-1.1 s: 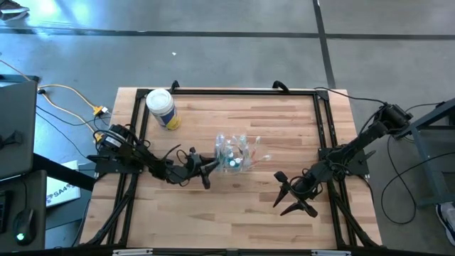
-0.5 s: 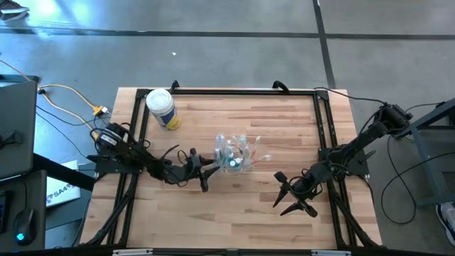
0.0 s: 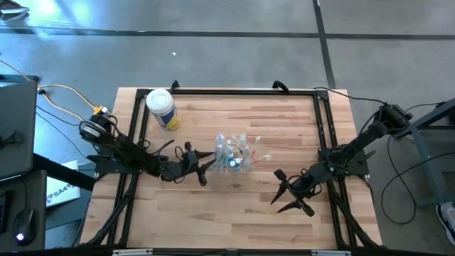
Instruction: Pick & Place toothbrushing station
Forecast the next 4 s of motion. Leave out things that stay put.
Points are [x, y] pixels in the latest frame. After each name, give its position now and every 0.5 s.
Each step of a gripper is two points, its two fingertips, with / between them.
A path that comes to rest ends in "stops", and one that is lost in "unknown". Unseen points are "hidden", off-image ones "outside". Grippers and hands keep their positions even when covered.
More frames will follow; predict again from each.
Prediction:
robot's left gripper: [214, 155]/[217, 161] [203, 146]/[205, 151] [187, 145]/[187, 145] [181, 151]/[181, 151] [180, 162]/[180, 162] [178, 168]/[178, 168] stops
robot's right gripper: [278, 212]/[272, 205] [284, 196]/[282, 193] [297, 178]/[297, 178] [294, 173]/[294, 173] [289, 166]/[289, 166] [287, 158]/[287, 158] stops

